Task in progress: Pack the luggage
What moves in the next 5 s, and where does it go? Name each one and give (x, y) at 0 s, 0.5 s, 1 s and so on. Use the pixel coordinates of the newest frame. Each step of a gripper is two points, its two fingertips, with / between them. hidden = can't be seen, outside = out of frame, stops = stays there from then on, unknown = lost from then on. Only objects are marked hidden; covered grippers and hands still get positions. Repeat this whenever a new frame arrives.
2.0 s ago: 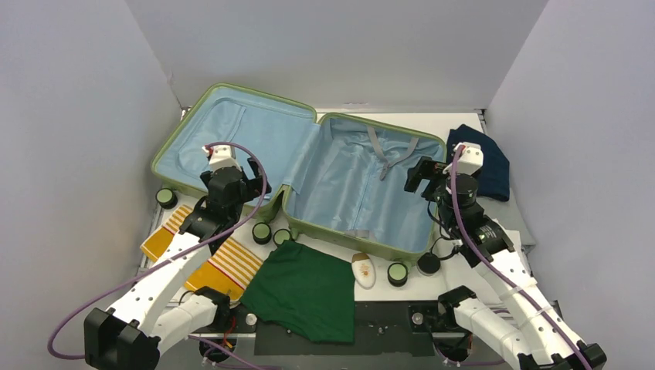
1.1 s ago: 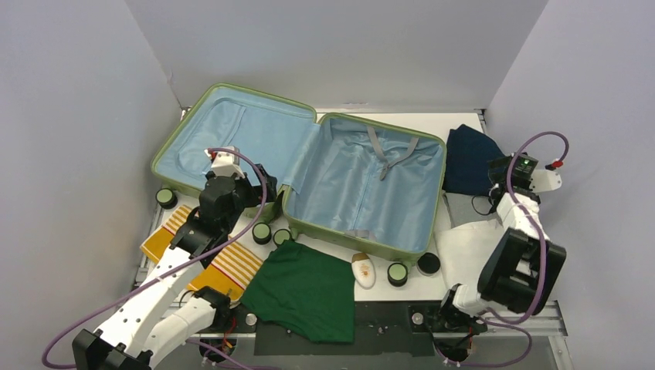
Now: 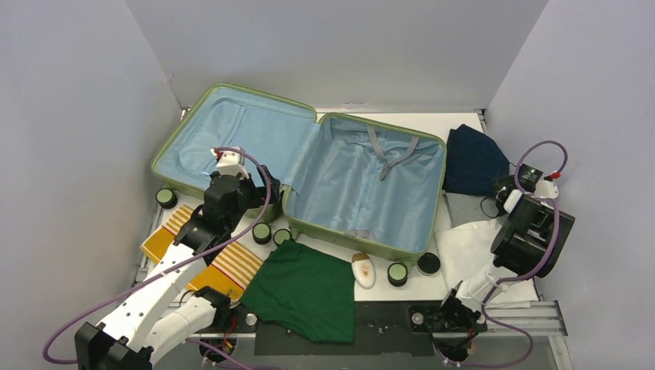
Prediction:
navy blue folded garment: (477, 164) (477, 164) (474, 158) (469, 153) (469, 138) (452, 98) (388, 100) (341, 119) (336, 153) (347, 160) (351, 165)
robot's left gripper: (249, 185)/(278, 181) (250, 185)/(278, 181) (250, 185)/(279, 181) (250, 184)/(278, 181) (250, 184)/(279, 181) (250, 184)/(278, 181) (242, 183)/(271, 178) (231, 184)/(260, 176) stops
robot's right gripper: (496, 185)/(499, 198) (496, 185)/(497, 190) (496, 171)/(497, 172) (497, 144)/(498, 145) (503, 109)/(504, 111) (480, 42)/(481, 43) (396, 31)/(397, 32) (343, 73)/(343, 74) (344, 115)/(345, 115) (344, 120)/(345, 121) (360, 127)/(361, 127)

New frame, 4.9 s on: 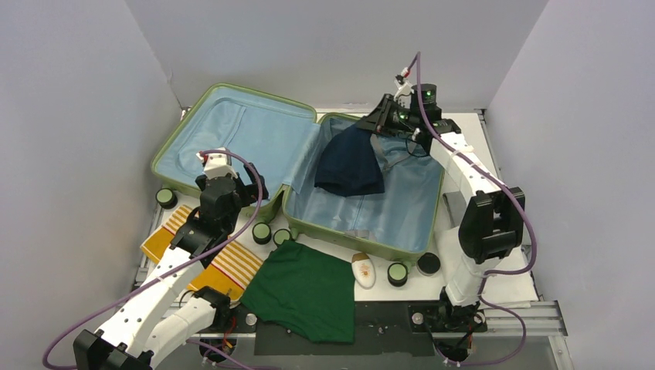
navy blue folded garment: (350, 165) (356, 169) (361, 171) (362, 171) (361, 170) (361, 169) (367, 170) (373, 171) stops
robot's right gripper: (357, 124)/(358, 125) (372, 138)/(373, 139) (391, 153)/(395, 155) (389, 155)/(409, 164) (386, 176)/(394, 180) (383, 156)/(383, 156) (395, 163)/(411, 173) (368, 154)/(393, 154) (339, 186)/(361, 171) (343, 187)/(363, 175) (360, 189)/(363, 188)

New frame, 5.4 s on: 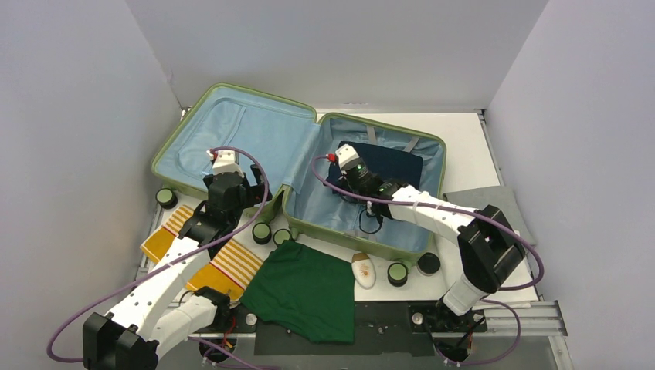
robot's left gripper: (237, 189)/(266, 182) (237, 189)/(266, 182) (237, 188)/(265, 181) (237, 188)/(266, 181) (242, 187)/(270, 181) (240, 187)/(270, 182) (234, 188)/(264, 181) (221, 188)/(250, 179) (222, 188)/(252, 180) (225, 189)/(255, 181) (228, 189)/(257, 181)
robot's right gripper: (357, 186)/(357, 186) (344, 186)/(365, 176) (365, 171)/(372, 173) (379, 160)/(393, 167) (439, 161)/(460, 177) (394, 210)/(412, 206) (300, 257)/(316, 235) (291, 280)/(306, 259) (295, 282)/(310, 260) (335, 166)/(360, 158) (385, 151)/(406, 158)

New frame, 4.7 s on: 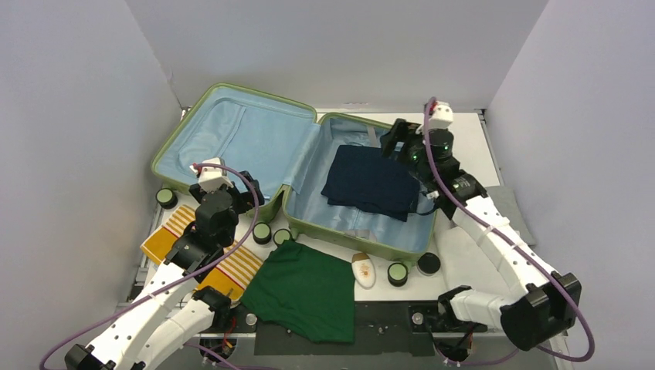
green folded garment: (304, 292) (304, 292) (304, 292) (304, 292) (304, 292) (304, 287) (305, 282) (306, 284) (308, 269) (310, 225) (347, 158)
robot's left gripper: (225, 189)/(255, 181) (229, 189)/(258, 182) (225, 189)/(254, 180) (220, 188)/(249, 179) (220, 189)/(249, 179) (219, 189)/(249, 179) (220, 189)/(249, 179) (219, 189)/(249, 179) (216, 188)/(246, 178) (201, 191)/(229, 177) (199, 192)/(227, 177)
robot's right gripper: (380, 137)/(405, 140) (357, 161)/(379, 161) (295, 287)/(305, 263) (292, 329)/(299, 300) (290, 329)/(298, 307) (295, 315)/(297, 311) (297, 314)/(308, 294) (301, 306)/(301, 305) (299, 271)/(300, 270) (310, 210)/(311, 208) (354, 142)/(355, 140)

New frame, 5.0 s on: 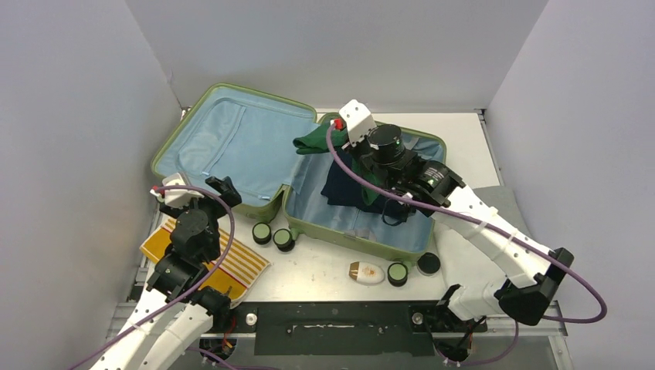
green folded garment: (348, 156) (364, 147) (361, 154) (361, 160) (362, 166) (362, 170) stops
robot's right gripper: (354, 142)/(355, 140) (371, 124)/(372, 123) (360, 132)/(360, 130) (360, 139)/(361, 138) (364, 156)/(364, 155) (357, 159)/(378, 138) (400, 152)/(421, 163) (385, 171)/(400, 186) (387, 184)/(390, 187) (391, 170)/(400, 176) (391, 179)/(403, 186)

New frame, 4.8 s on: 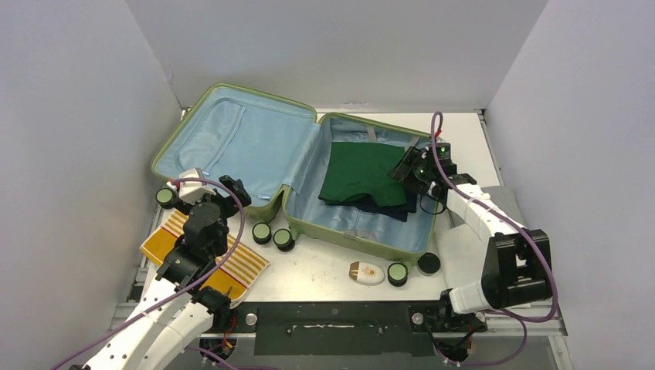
robot's left gripper: (210, 194)/(239, 180) (210, 194)/(239, 180) (210, 194)/(239, 180) (210, 194)/(239, 180) (259, 175)/(286, 174) (321, 176)/(347, 185) (339, 175)/(358, 199) (359, 182)/(366, 209) (368, 183)/(370, 190) (364, 177)/(364, 177) (362, 172)/(362, 172)
robot's right gripper: (390, 173)/(402, 181) (394, 184)/(398, 186) (399, 170)/(399, 170) (395, 179)/(410, 185) (393, 172)/(409, 181) (380, 176)/(394, 184) (393, 167)/(409, 178) (408, 166)/(425, 178) (409, 168)/(426, 179) (399, 168)/(416, 180) (388, 178)/(400, 195)

